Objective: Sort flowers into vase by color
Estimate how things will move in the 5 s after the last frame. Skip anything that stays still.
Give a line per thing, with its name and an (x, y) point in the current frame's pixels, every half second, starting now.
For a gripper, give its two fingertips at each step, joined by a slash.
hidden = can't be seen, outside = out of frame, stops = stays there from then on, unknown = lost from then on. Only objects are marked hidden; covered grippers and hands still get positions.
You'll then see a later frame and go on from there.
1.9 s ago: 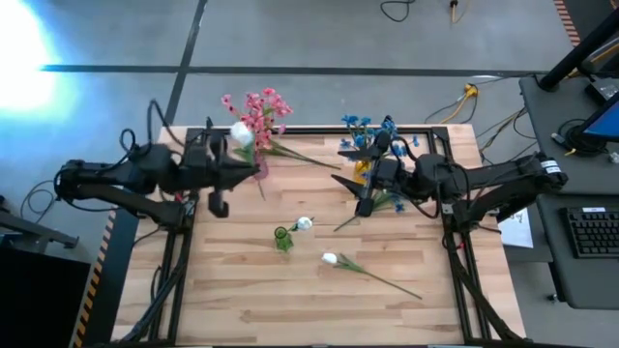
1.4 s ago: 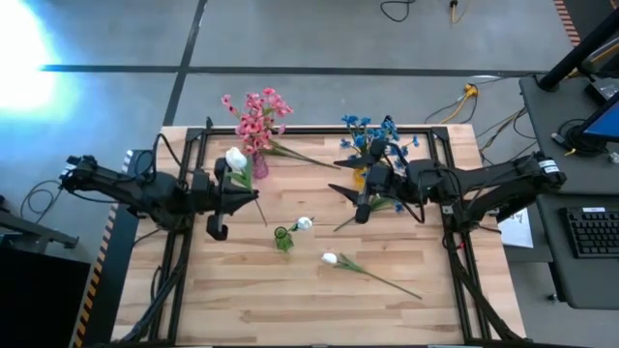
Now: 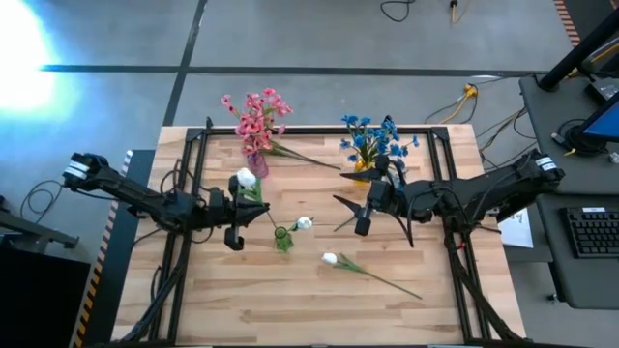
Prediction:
white tulip: (255, 197) (266, 205) (272, 209) (269, 208) (266, 206) stops
robot's left gripper: (269, 207)/(269, 207) (277, 211)/(277, 211) (280, 214)/(280, 214) (280, 212)/(281, 216) (279, 212)/(280, 224) (268, 215)/(269, 232) (258, 210)/(258, 227) (257, 208)/(258, 225) (256, 207)/(258, 223) stops
robot's right gripper: (333, 194)/(340, 175) (333, 195)/(339, 176) (333, 195)/(339, 176) (333, 195)/(339, 176) (333, 195)/(339, 177) (336, 199)/(342, 182) (344, 220)/(348, 205) (353, 240)/(357, 225) (343, 229)/(348, 216) (359, 237)/(361, 224) (358, 226)/(358, 213)

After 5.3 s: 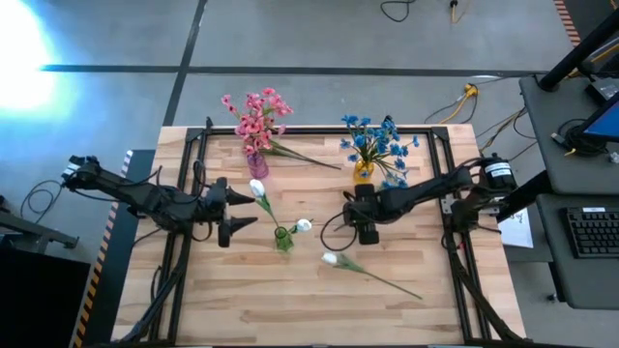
blue flower sprig: (378, 202) (380, 202) (404, 225) stops
robot's right gripper: (357, 221)/(356, 209) (361, 227)/(360, 222) (383, 236)/(382, 231) (359, 231)/(359, 223) (359, 237)/(360, 231) (373, 235)/(373, 234) (365, 243)/(366, 243) (367, 246)/(367, 246) (367, 246)/(367, 245) (361, 237)/(361, 237) (362, 235)/(362, 235)

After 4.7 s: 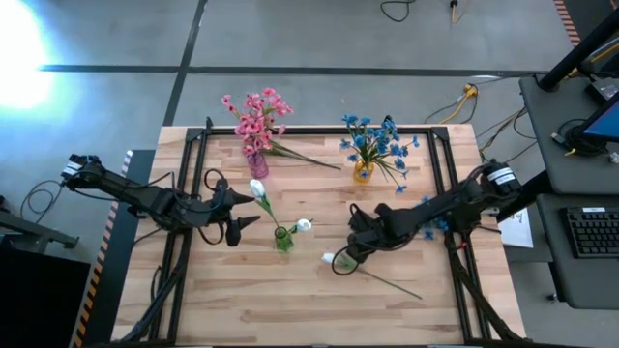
blue flower sprig: (404, 225) (404, 225) (404, 225) (404, 225) (402, 222) (394, 211) (393, 207) (393, 207) (395, 208) (398, 209) (400, 210)
robot's right gripper: (360, 232)/(360, 232) (362, 237)/(362, 237) (371, 245)/(371, 245) (420, 245)/(420, 245) (427, 238)/(427, 238) (405, 212)/(405, 212) (368, 214)/(368, 214) (354, 227)/(354, 227) (386, 243)/(386, 243) (404, 228)/(404, 228) (396, 226)/(406, 227)

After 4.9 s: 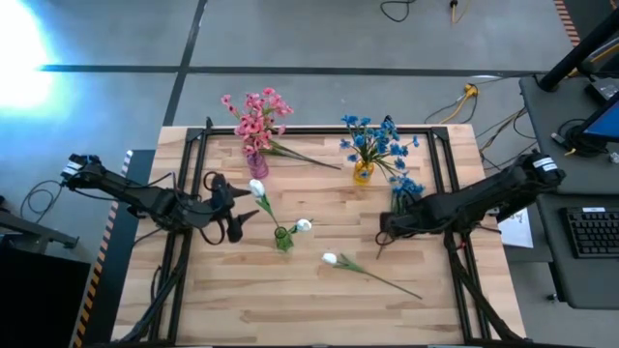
blue flower sprig: (400, 210) (400, 210) (398, 210) (398, 211) (399, 216) (399, 229) (386, 213) (370, 190) (348, 176) (352, 178) (357, 166)
robot's left gripper: (253, 193)/(259, 210) (245, 183)/(254, 199) (245, 183)/(253, 199) (245, 183)/(253, 199) (244, 183)/(252, 200) (244, 184)/(252, 199) (244, 184)/(252, 199) (244, 184)/(252, 199) (243, 183)/(252, 198) stops
robot's right gripper: (397, 226)/(405, 227) (386, 218)/(405, 220) (386, 215)/(404, 217) (396, 220)/(403, 220) (404, 220)/(404, 220) (404, 236)/(404, 236) (379, 233)/(379, 233) (375, 172)/(375, 172) (348, 189)/(348, 188) (340, 182)/(340, 181) (348, 165)/(348, 164)

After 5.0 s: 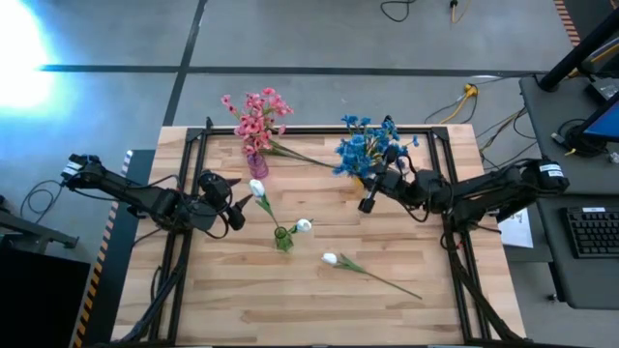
blue flower sprig: (357, 166) (362, 148) (363, 139) (362, 138) (362, 138) (362, 140) (366, 137) stops
robot's right gripper: (348, 165)/(348, 164) (358, 146)/(358, 146) (361, 139)/(361, 139) (360, 142)/(360, 142) (360, 142)/(360, 142) (360, 144)/(360, 144) (361, 143)/(365, 140) (360, 144)/(367, 138) (360, 140)/(365, 136) (361, 141)/(363, 139) (360, 145)/(367, 141)

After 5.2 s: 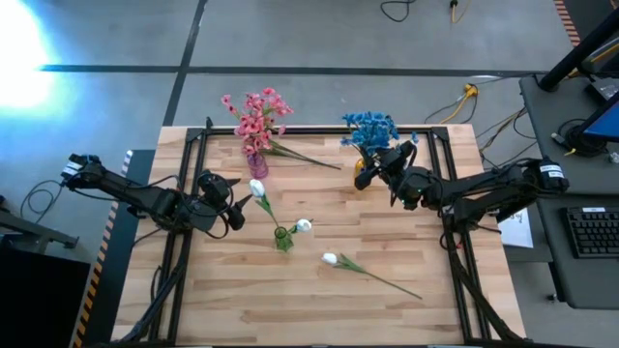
robot's right gripper: (360, 146)/(367, 141) (363, 146)/(365, 145) (363, 148)/(364, 148) (363, 151)/(364, 150) (361, 152)/(367, 147) (363, 149)/(371, 144) (368, 146)/(368, 146) (368, 149)/(369, 149) (369, 151)/(369, 151) (365, 155)/(365, 155) (363, 156)/(364, 156)

